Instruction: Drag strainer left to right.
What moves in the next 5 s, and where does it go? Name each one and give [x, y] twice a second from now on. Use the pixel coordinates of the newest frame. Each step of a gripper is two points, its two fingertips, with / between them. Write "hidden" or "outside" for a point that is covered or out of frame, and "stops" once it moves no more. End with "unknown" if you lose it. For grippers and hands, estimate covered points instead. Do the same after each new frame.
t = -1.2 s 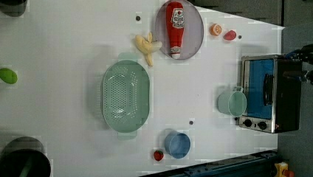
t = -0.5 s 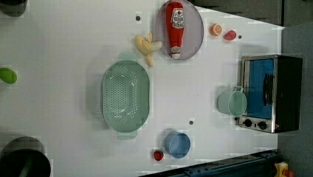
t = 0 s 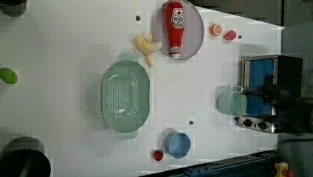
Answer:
green oval strainer: [125, 96] [125, 96] [125, 96] [127, 97] [132, 96] [139, 94] [145, 92] [161, 92] [181, 93] [197, 93] [209, 93]
robot gripper: [244, 91]/[258, 117] [184, 93]/[195, 120] [129, 95]/[137, 122] [127, 95]/[133, 117] [132, 92]/[136, 114] [141, 88]/[144, 110] [150, 85]/[151, 106] [165, 84]/[166, 105] [182, 85]/[183, 105] [199, 85]/[199, 104] [213, 84]/[213, 103]

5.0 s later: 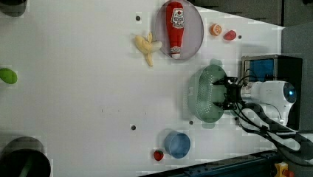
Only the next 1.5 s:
robot gripper: [213, 84]/[213, 103] [217, 85]/[217, 104] [244, 83]/[246, 106] [271, 82]/[275, 107]

